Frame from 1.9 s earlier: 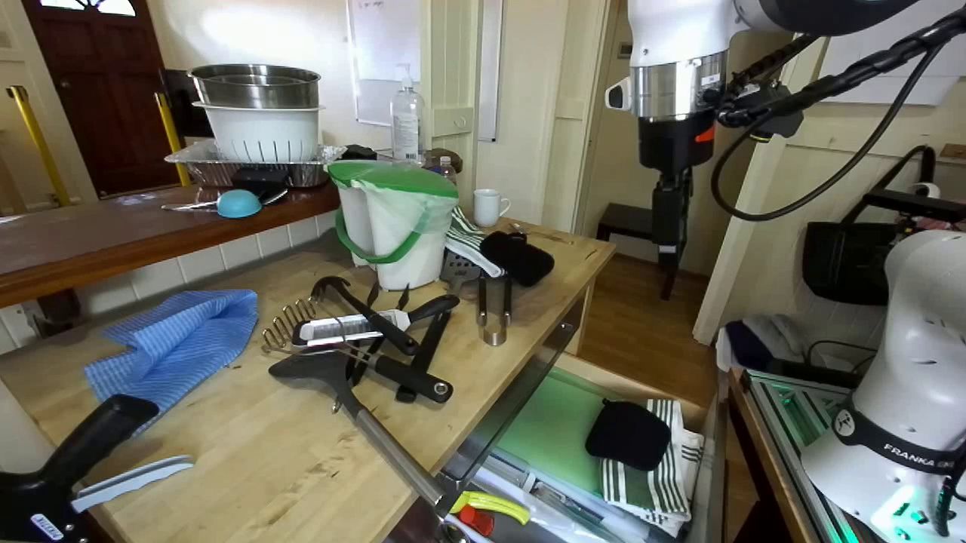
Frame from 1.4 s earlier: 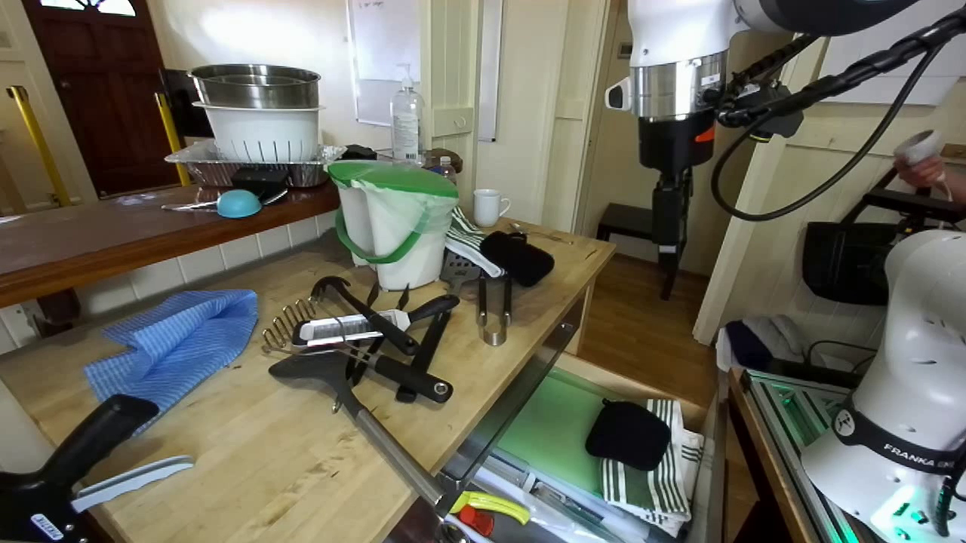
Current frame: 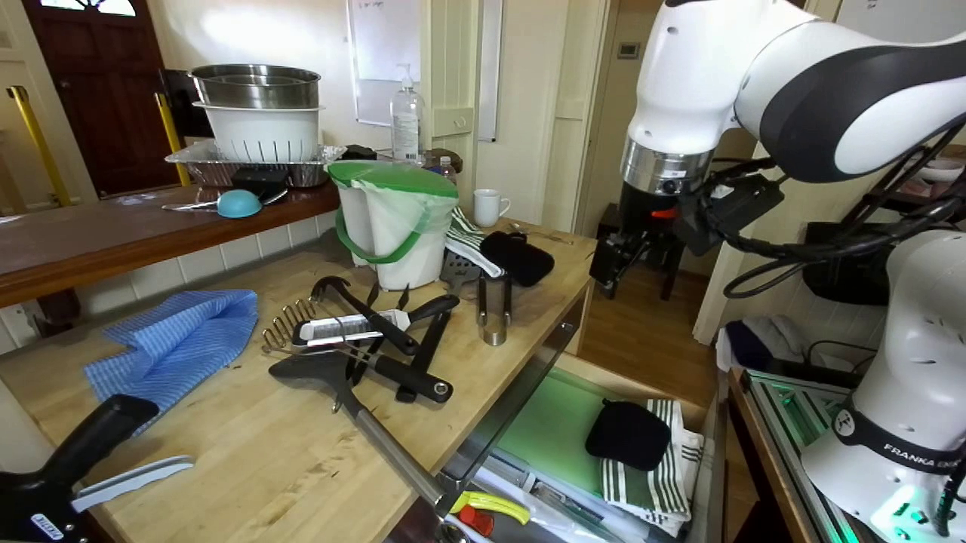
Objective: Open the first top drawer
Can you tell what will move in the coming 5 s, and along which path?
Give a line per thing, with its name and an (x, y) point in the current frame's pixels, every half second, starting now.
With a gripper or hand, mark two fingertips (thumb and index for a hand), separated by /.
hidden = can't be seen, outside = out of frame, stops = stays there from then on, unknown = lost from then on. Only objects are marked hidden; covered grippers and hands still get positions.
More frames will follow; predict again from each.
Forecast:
human hand: (927, 175)/(912, 173) outside outside outside outside (943, 172)/(933, 178) (951, 172)/(941, 176) (958, 172)/(949, 175) outside outside outside
gripper: (648, 266)/(607, 293) (672, 282)/(621, 298) (677, 284)/(625, 298) (677, 299)/(623, 303) (669, 349)/(613, 345) (667, 390)/(613, 393) (626, 388)/(572, 375) (594, 396)/(543, 371) (593, 413)/(539, 387) (607, 390)/(557, 363) (637, 423)/(586, 399)

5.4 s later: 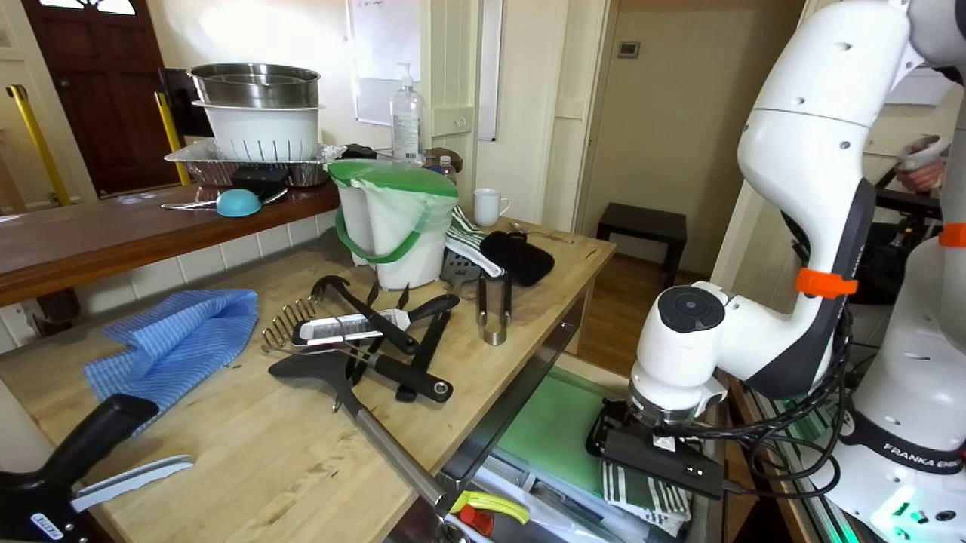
human hand: (916, 160)/(903, 154) (930, 159)/(916, 155) (931, 172)/(917, 169) (928, 180)/(915, 181) outside outside outside outside outside outside outside
gripper: (664, 479)/(610, 460) (627, 467)/(575, 441) (604, 440)/(555, 411) (603, 419)/(556, 393) (608, 397)/(562, 376) (624, 404)/(577, 388) (632, 390)/(584, 379) (636, 387)/(587, 379) (636, 386)/(587, 378) (615, 398)/(566, 391) (601, 428)/(550, 421)

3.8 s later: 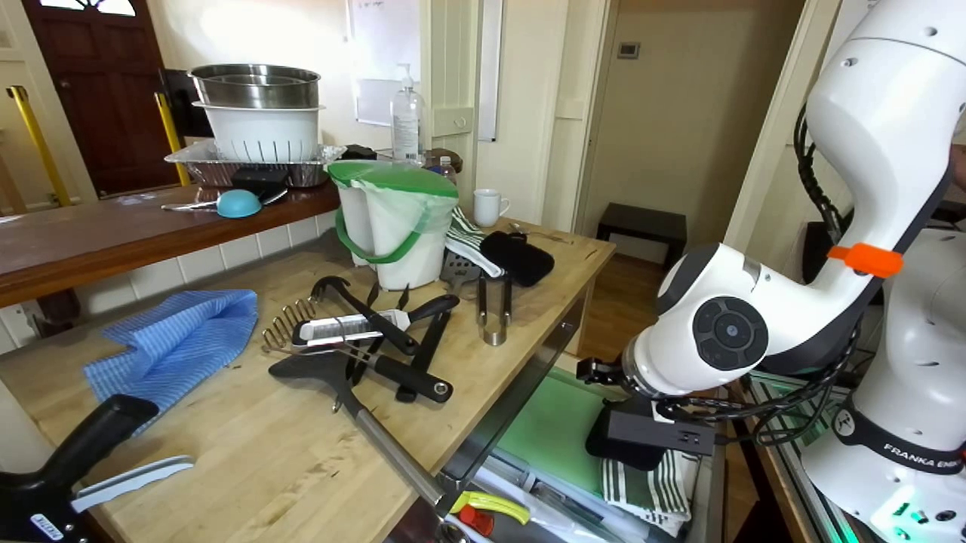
gripper: (636, 387)/(587, 379) (630, 392)/(581, 384) (601, 415)/(550, 409) (590, 435)/(539, 425) (581, 490)/(531, 485) (571, 505)/(520, 488) (580, 496)/(534, 471) (567, 481)/(525, 454) (564, 488)/(522, 460) (550, 468)/(516, 429) (541, 454)/(510, 415)

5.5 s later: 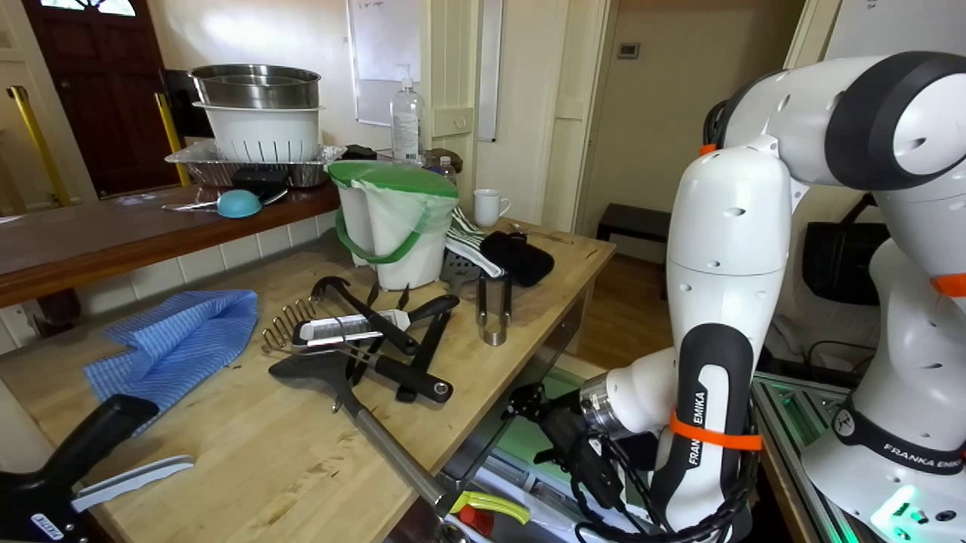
grey-fronted utensil drawer: (509, 410) (509, 410) (513, 413) (524, 418) (536, 424) (549, 431) (552, 432) (554, 433) stops
human hand: outside outside outside outside outside (939, 30)/(919, 17) outside outside outside outside (949, 142)/(936, 149)
gripper: (534, 458)/(504, 419) (532, 460)/(500, 424) (543, 462)/(509, 428) (597, 490)/(556, 458) (663, 509)/(620, 471) (662, 435)/(633, 374) (604, 291)/(600, 234) (565, 307)/(554, 261) (583, 383)/(554, 336) (613, 432)/(568, 396) (627, 440)/(579, 422)

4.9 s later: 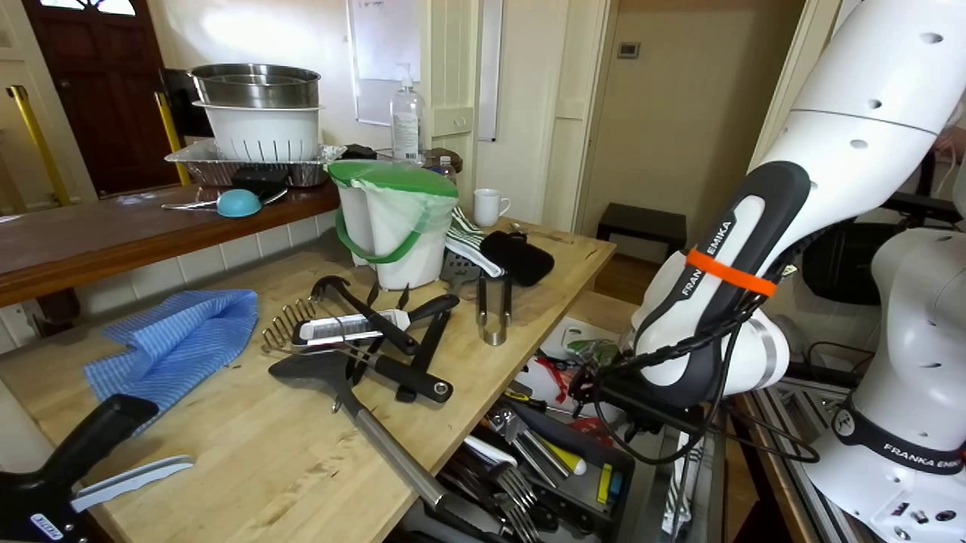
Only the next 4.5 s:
grey-fronted utensil drawer: (560, 434) (569, 437) (577, 439) (579, 440) (580, 440) (580, 440) (580, 440) (580, 440) (595, 446) (598, 446)
human hand: (949, 142)/(936, 149) outside outside outside outside outside outside outside outside (907, 5)/(884, 5)
gripper: (625, 438)/(577, 417) (641, 452)/(593, 445) (646, 452)/(598, 447) (626, 400)/(585, 404) (604, 373)/(571, 384) (625, 419)/(597, 440) (640, 482)/(626, 514) (654, 499)/(645, 539) (679, 522)/outside (647, 514)/outside

